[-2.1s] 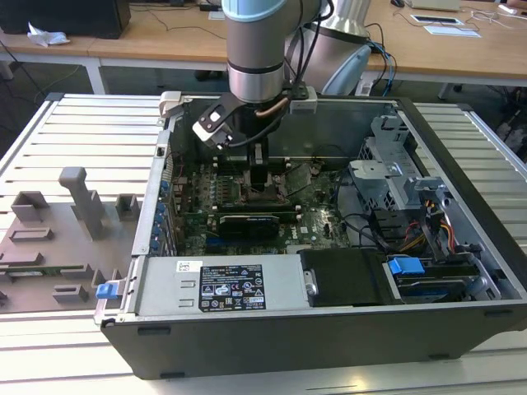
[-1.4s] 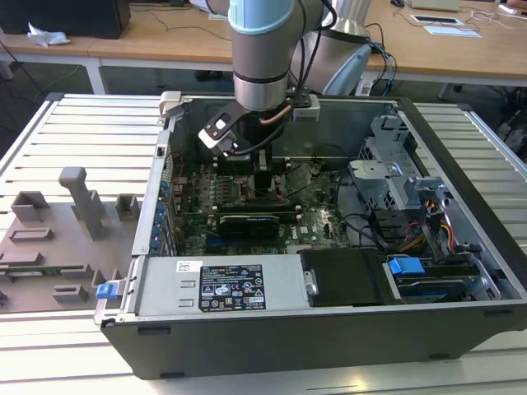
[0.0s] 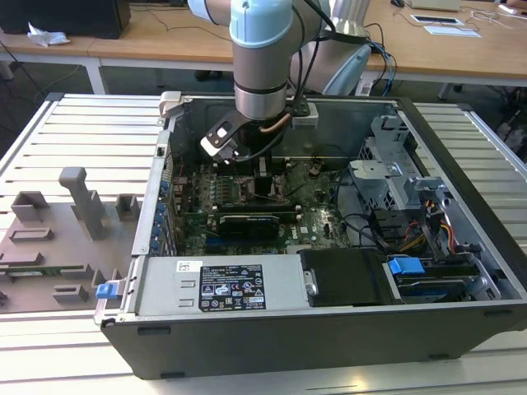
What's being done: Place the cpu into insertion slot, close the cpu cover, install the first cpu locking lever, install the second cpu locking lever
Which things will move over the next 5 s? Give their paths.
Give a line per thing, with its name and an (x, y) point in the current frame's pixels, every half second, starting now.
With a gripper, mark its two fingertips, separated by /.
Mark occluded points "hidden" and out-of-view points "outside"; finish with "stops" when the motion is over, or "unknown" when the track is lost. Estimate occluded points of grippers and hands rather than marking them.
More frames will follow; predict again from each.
gripper: (261, 200)/(259, 183) (261, 200)/(259, 183) (261, 201)/(259, 182) (261, 202)/(259, 183) (261, 202)/(259, 182) (262, 198)/(260, 179) (262, 185)/(261, 176) (262, 174)/(262, 174) (262, 169)/(262, 169) (263, 166)/(263, 166) (263, 162)/(263, 162)

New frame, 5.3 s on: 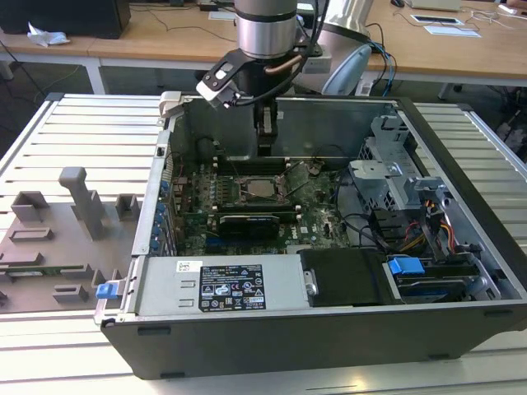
gripper: (263, 158)/(263, 158) (264, 154)/(264, 154) (264, 154)/(264, 154) (264, 154)/(264, 154) (269, 154)/(269, 154) (280, 154)/(280, 154) (292, 154)/(292, 154) (300, 154)/(300, 154) (313, 154)/(313, 154) (325, 155)/(325, 154) (333, 155)/(333, 154)

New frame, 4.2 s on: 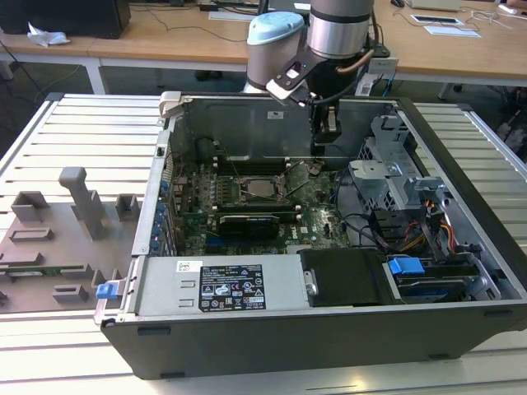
gripper: (316, 155)/(316, 154) (329, 155)/(329, 154) (336, 155)/(336, 154) (337, 157)/(337, 157) (332, 159)/(332, 159) (326, 159)/(326, 159) (325, 163)/(325, 163) (324, 167)/(324, 167) (323, 168)/(323, 168) (321, 169)/(321, 169) (316, 171)/(316, 171)

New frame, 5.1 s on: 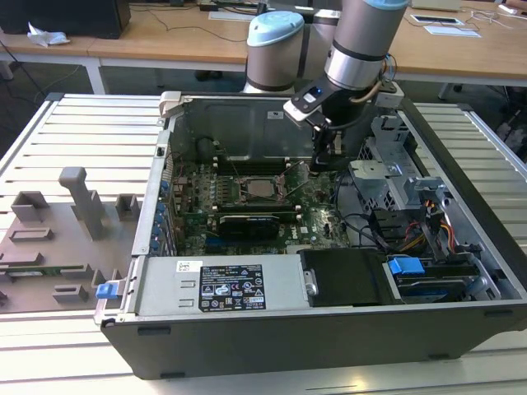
metal CPU socket cover: (296, 179) (291, 177) (288, 176) (285, 175) (283, 175) (279, 177) (273, 180) (268, 183) (262, 187) stops
gripper: (315, 171)/(315, 171) (308, 171)/(308, 171) (303, 171)/(303, 171) (300, 171)/(300, 171) (296, 171)/(296, 171) (291, 171)/(291, 171) (287, 171)/(287, 171) (283, 171)/(283, 171) (276, 171)/(276, 171) (271, 171)/(271, 171) (267, 171)/(267, 171)

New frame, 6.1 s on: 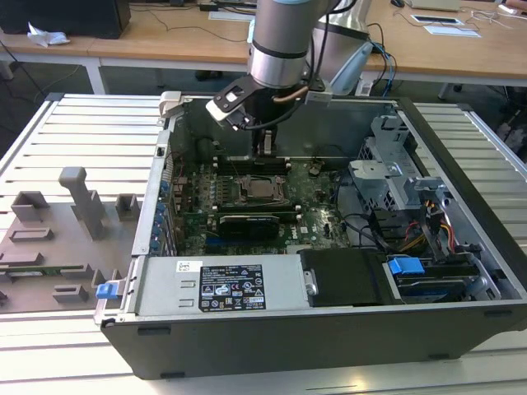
gripper: (257, 172)/(257, 171) (252, 174)/(252, 174) (247, 177)/(247, 177) (246, 182)/(246, 182) (244, 186)/(244, 186) (244, 187)/(244, 187) (248, 188)/(248, 187) (253, 188)/(253, 187) (261, 185)/(261, 185) (262, 178)/(262, 177) (262, 171)/(262, 171)

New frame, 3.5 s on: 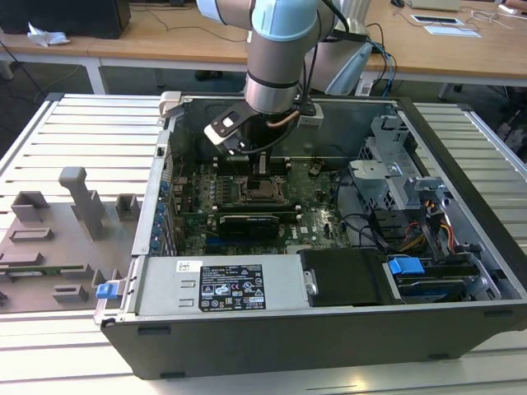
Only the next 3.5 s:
gripper: (253, 188)/(253, 187) (261, 185)/(261, 185) (262, 178)/(262, 177) (262, 171)/(262, 171) (263, 167)/(263, 167) (263, 164)/(263, 164) (263, 161)/(263, 161) (264, 156)/(264, 156)

